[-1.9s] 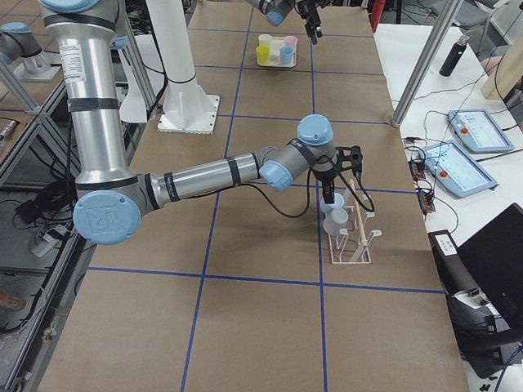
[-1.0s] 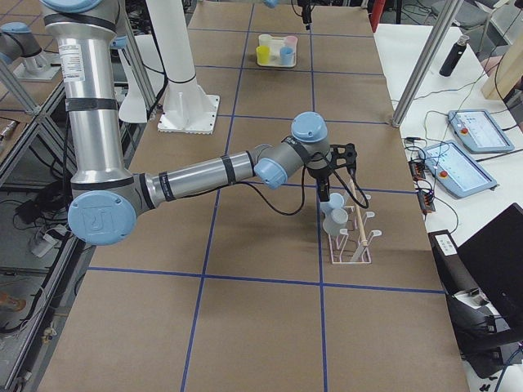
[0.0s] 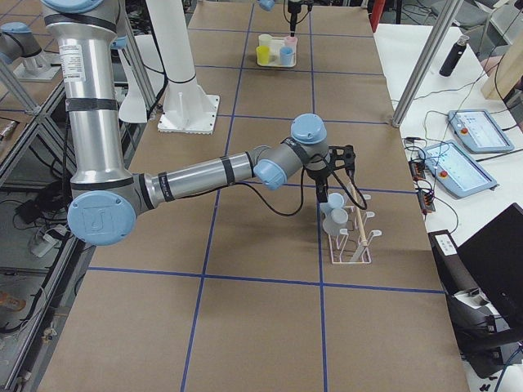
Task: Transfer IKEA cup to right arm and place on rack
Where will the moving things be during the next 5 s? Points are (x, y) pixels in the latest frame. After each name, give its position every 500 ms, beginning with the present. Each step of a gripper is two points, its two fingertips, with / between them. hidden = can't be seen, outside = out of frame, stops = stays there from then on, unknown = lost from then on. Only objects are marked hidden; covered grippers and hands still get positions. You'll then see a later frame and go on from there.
pink cup: (291, 43) (291, 43) (294, 35) (297, 27) (300, 27) (303, 26) (297, 31) (289, 36) (280, 39) (268, 32) (264, 31)
robot's left gripper: (292, 33)/(291, 38) (290, 38)/(289, 43) (288, 41)/(288, 41) (295, 23)/(295, 23) (299, 16)/(299, 16) (302, 21)/(302, 21) (295, 44)/(295, 44) (284, 53)/(284, 53) (275, 47)/(275, 46) (264, 42)/(265, 42) (257, 40)/(257, 39)
robot's right gripper: (324, 175)/(325, 199) (324, 176)/(325, 200) (325, 175)/(326, 199) (325, 173)/(327, 197) (323, 164)/(323, 188) (314, 142)/(312, 165) (309, 111)/(304, 134) (298, 80)/(290, 102) (282, 57)/(277, 79) (273, 31)/(269, 54) (268, 25)/(264, 48)

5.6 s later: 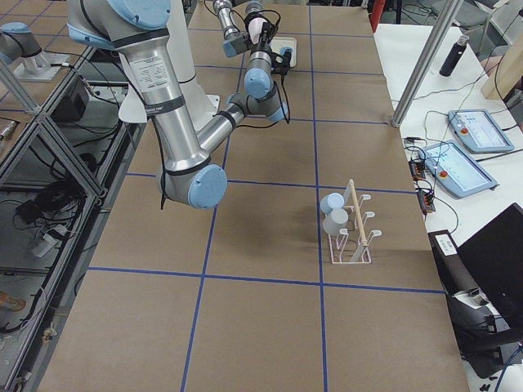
pink cup: (260, 29) (260, 29) (267, 36) (278, 49) (293, 66) (319, 102) (342, 154) (353, 193) (346, 208) (340, 222) (339, 229)
robot's left gripper: (254, 40)/(254, 39) (255, 40)/(256, 39) (256, 41)/(263, 29) (267, 37)/(276, 17) (277, 36)/(285, 16) (278, 39)/(286, 20) (278, 41)/(287, 22) (279, 44)/(288, 25) (280, 45)/(289, 27) stops
robot's right gripper: (267, 26)/(263, 47) (266, 27)/(263, 43) (266, 26)/(264, 42) (272, 31)/(269, 47) (296, 63)/(294, 80) (324, 100)/(322, 118) (349, 147)/(349, 165) (357, 181)/(358, 200) (353, 207)/(356, 226) (345, 214)/(347, 233) (346, 217)/(348, 235)

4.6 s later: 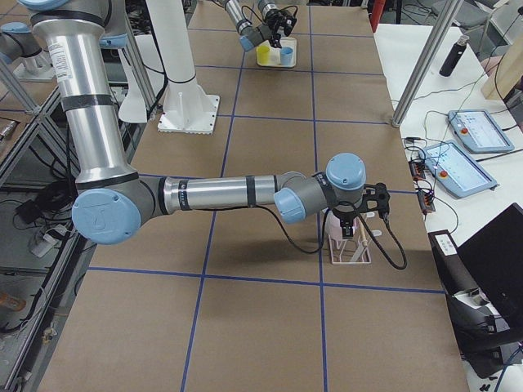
pink cup: (338, 226) (340, 230) (341, 233) (343, 236) stops
robot's left gripper: (280, 48)/(289, 30) (279, 48)/(289, 31) (279, 49)/(288, 31) (279, 49)/(288, 31) (279, 49)/(288, 31) (279, 49)/(288, 31) (285, 52)/(292, 34) (306, 53)/(311, 40) (317, 44)/(321, 40) (307, 36)/(308, 37) (288, 34)/(288, 37)
robot's right gripper: (345, 214)/(347, 233) (346, 218)/(348, 237) (348, 222)/(350, 240) (350, 222)/(353, 240) (349, 223)/(351, 241) (350, 219)/(354, 245) (351, 209)/(356, 235) (346, 201)/(349, 227) (341, 200)/(344, 226) (335, 196)/(337, 221) (329, 190)/(333, 214)

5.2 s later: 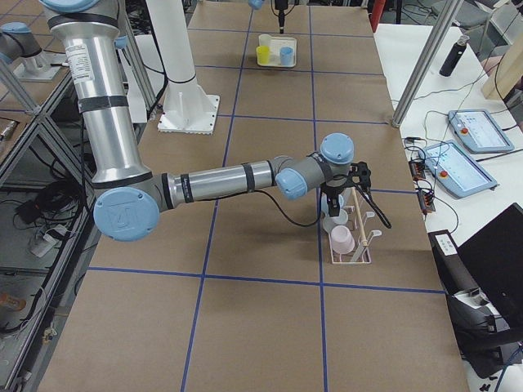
cream white cup: (265, 42) (265, 42) (265, 42) (267, 37) (275, 28) (289, 20) (299, 17) (293, 30) (287, 42) (281, 42) (275, 41)
robot's left gripper: (281, 33)/(281, 36) (269, 33)/(269, 36) (264, 38)/(264, 41) (264, 41)/(264, 41) (272, 24)/(272, 24) (283, 14)/(283, 14) (300, 16)/(300, 16) (307, 36)/(307, 35) (284, 50)/(284, 50) (276, 48)/(276, 48) (270, 50)/(271, 49)
robot's right gripper: (328, 189)/(332, 213) (327, 188)/(331, 212) (327, 188)/(331, 212) (327, 187)/(331, 210) (327, 181)/(331, 204) (321, 166)/(326, 188) (312, 140)/(312, 163) (301, 112)/(300, 135) (293, 74)/(290, 97) (277, 47)/(272, 69) (271, 38)/(266, 59)

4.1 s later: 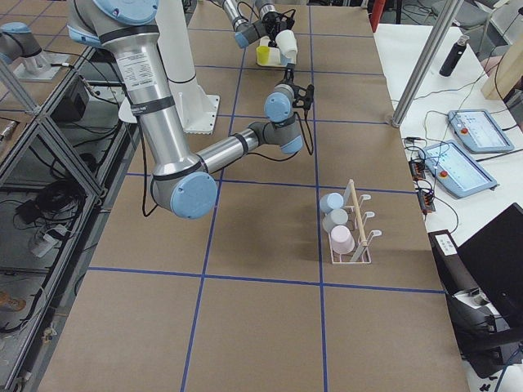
cream white cup: (287, 43) (280, 42) (274, 40) (268, 39) (266, 39) (286, 57) (310, 81) (342, 118) (370, 152) (379, 165) (379, 175)
robot's left gripper: (282, 50)/(283, 50) (275, 49)/(275, 48) (270, 50)/(270, 49) (264, 50)/(264, 49) (261, 52)/(265, 46) (264, 52)/(271, 38) (271, 56)/(277, 42) (273, 62)/(278, 49) (273, 65)/(278, 53) stops
robot's right gripper: (292, 71)/(288, 93) (275, 45)/(270, 67) (271, 38)/(266, 59) (272, 38)/(267, 58) (271, 38)/(267, 53) (277, 42)/(272, 57) (311, 77)/(309, 94) (346, 113)/(347, 131) (368, 143)/(373, 160) (381, 155)/(385, 170) (379, 170)/(383, 185)

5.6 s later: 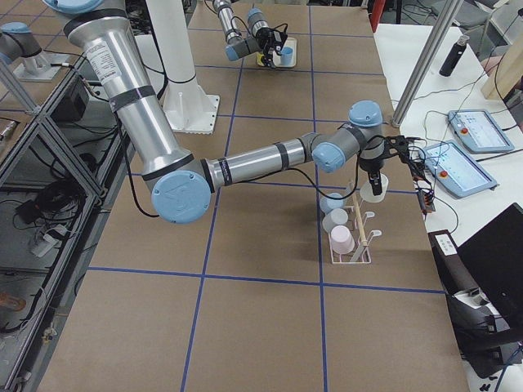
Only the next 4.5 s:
cream white cup: (374, 188) (370, 195) (366, 202) stops
robot's left gripper: (274, 68)/(279, 56) (274, 68)/(279, 56) (279, 66)/(285, 50) (294, 44)/(299, 33) (289, 39)/(291, 36) (275, 40)/(276, 42) (267, 45)/(268, 49) (265, 46)/(266, 51) (262, 48)/(263, 53) (261, 49)/(262, 49)
robot's right gripper: (374, 178)/(377, 194) (368, 180)/(372, 197) (365, 174)/(370, 195) (359, 163)/(362, 184) (349, 157)/(351, 178) (347, 156)/(348, 177) stops

